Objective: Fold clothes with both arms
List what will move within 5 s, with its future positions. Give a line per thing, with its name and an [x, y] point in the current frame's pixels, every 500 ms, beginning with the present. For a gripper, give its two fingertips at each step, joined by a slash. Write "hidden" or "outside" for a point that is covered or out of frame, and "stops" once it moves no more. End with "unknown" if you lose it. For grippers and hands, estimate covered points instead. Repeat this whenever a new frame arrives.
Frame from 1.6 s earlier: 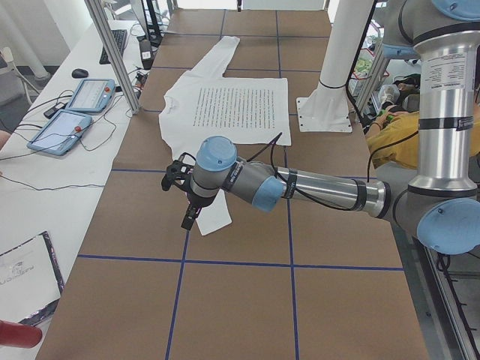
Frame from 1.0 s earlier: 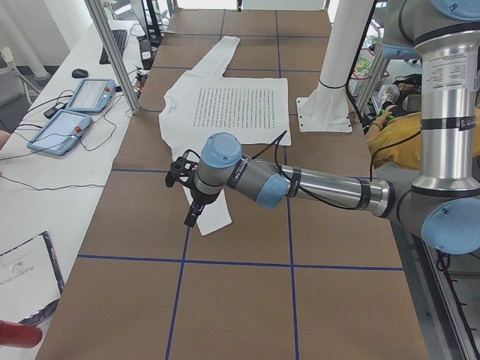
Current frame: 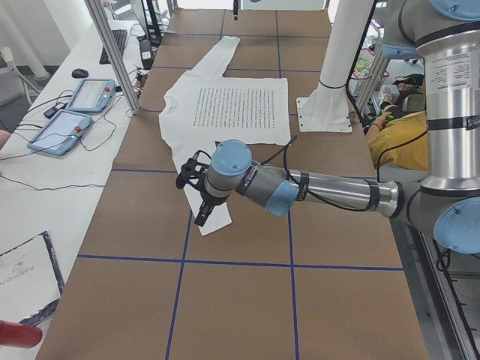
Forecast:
robot's right gripper: [235, 22]/[236, 17] [229, 31]/[232, 27] [231, 37]/[235, 34] [233, 40]/[237, 36] [234, 40]/[237, 37] [235, 39]/[235, 39] [231, 37]/[231, 37] [222, 34]/[223, 34] [211, 42]/[211, 41] [201, 66]/[201, 66] [200, 89]/[200, 89]

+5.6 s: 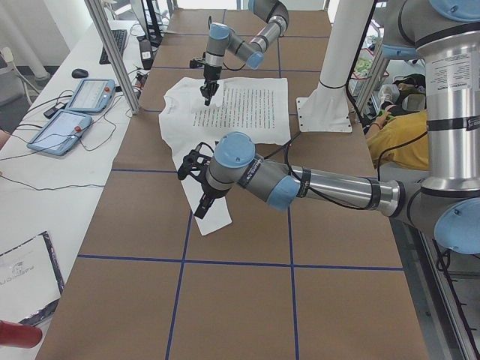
robot's left gripper: [200, 212]/[212, 190] [199, 212]/[212, 189] [200, 212]/[213, 189] [200, 213]/[213, 190] [198, 228]/[208, 204] [198, 241]/[205, 218] [205, 238]/[209, 217] [204, 234]/[207, 217] [200, 236]/[203, 221] [200, 236]/[203, 224] [202, 231]/[202, 228]
robot's right gripper: [207, 105]/[207, 105] [208, 111]/[208, 111] [212, 118]/[213, 118] [214, 124]/[217, 122] [212, 117]/[220, 112] [212, 91]/[221, 87] [212, 82]/[222, 79] stops

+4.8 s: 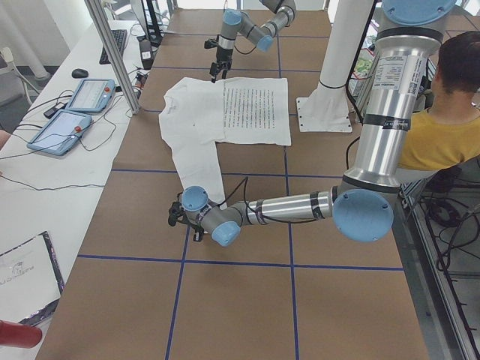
white long-sleeved printed shirt: [220, 128] [220, 128] [220, 125] [220, 121] [222, 116] [223, 111] stops
robot's left gripper: [201, 235]/[203, 226] [201, 224]/[201, 223] [195, 180]/[195, 180] [199, 114]/[199, 114] [200, 70]/[200, 70] [207, 55]/[206, 55] [218, 58]/[218, 58] [221, 61]/[221, 61] [225, 61]/[225, 61] [225, 59]/[225, 59] [226, 61]/[224, 50]
robot's right gripper: [214, 83]/[223, 79] [214, 83]/[223, 79] [211, 76]/[220, 72] [210, 63]/[217, 57] [212, 50]/[217, 45] [212, 45]/[217, 39] stops

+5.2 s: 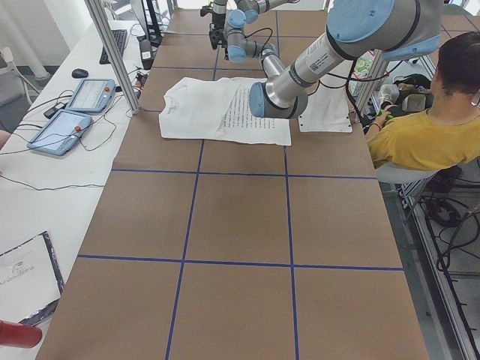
robot's left gripper: [226, 59]/[223, 48] [225, 66]/[223, 56] [221, 84]/[220, 73] [217, 98]/[217, 88] [217, 102]/[217, 91] [217, 102]/[217, 91] [217, 102]/[217, 91] [218, 103]/[217, 92] [236, 116]/[234, 105] [266, 125]/[262, 116] [280, 142]/[275, 133]
robot's right gripper: [214, 46]/[219, 40] [228, 57]/[236, 52] [252, 71]/[262, 67] [272, 80]/[282, 77] [276, 79]/[285, 76] [279, 80]/[288, 76] [281, 80]/[287, 78] [284, 79]/[284, 79] stops

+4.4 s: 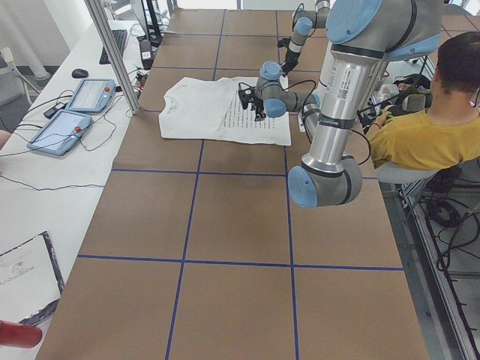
robot's left gripper: [260, 122]/[257, 112] [278, 140]/[274, 132] [284, 143]/[279, 135] [286, 144]/[281, 136] [288, 147]/[283, 139] [290, 147]/[285, 139] [291, 147]/[287, 140] [291, 148]/[287, 141] [291, 146]/[288, 142] [294, 140]/[294, 139] [296, 133]/[296, 133]

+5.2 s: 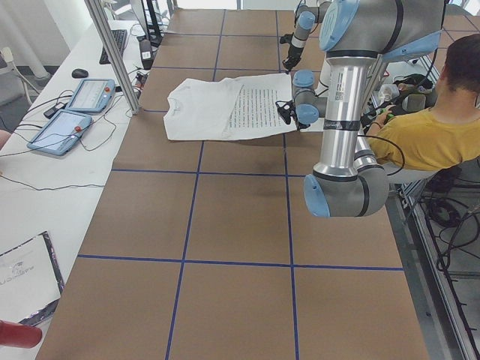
white long-sleeved printed shirt: [229, 108] [227, 107] [222, 107] [215, 107] [209, 107] [204, 107] [202, 107] [201, 108] [200, 108] [199, 109] [197, 111]
robot's left gripper: [298, 130]/[298, 129] [295, 121]/[295, 121] [265, 114]/[265, 113] [233, 115]/[233, 115] [205, 122]/[205, 122] [189, 121]/[189, 120] [180, 131]/[179, 131] [176, 138]/[176, 138] stops
robot's right gripper: [287, 74]/[288, 74] [282, 68]/[283, 68] [265, 65]/[265, 65] [241, 62]/[241, 62] [223, 60]/[223, 60] [208, 61]/[209, 61] [196, 67]/[197, 67] [192, 71]/[193, 71] [191, 71]/[191, 71] stops

